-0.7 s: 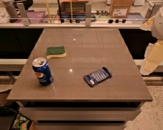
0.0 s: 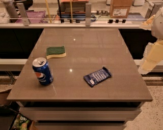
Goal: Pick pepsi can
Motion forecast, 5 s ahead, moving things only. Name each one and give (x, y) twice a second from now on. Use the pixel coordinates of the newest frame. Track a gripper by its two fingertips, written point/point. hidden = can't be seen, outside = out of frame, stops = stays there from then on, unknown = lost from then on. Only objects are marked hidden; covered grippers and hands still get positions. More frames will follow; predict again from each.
robot gripper with yellow fingers: (141, 73)/(139, 27) (129, 74)/(130, 29) (118, 75)/(121, 31) (110, 75)/(115, 32) (103, 77)/(109, 35) (94, 79)/(101, 39) (84, 79)/(93, 41) (76, 79)/(85, 43) (68, 80)/(78, 44) (60, 80)/(72, 45) (50, 81)/(65, 48)

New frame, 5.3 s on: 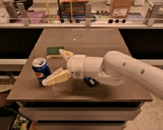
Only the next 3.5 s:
blue Pepsi can: (43, 71) (43, 71) (43, 71) (42, 72) (42, 72) (42, 68) (41, 64) (40, 60)
robot gripper with yellow fingers: (43, 83)/(60, 51) (34, 82)/(50, 54) (31, 77)/(44, 57) (31, 74)/(40, 59) (31, 74)/(40, 59) (32, 70)/(40, 55) (30, 66)/(39, 50) (29, 63)/(38, 46)

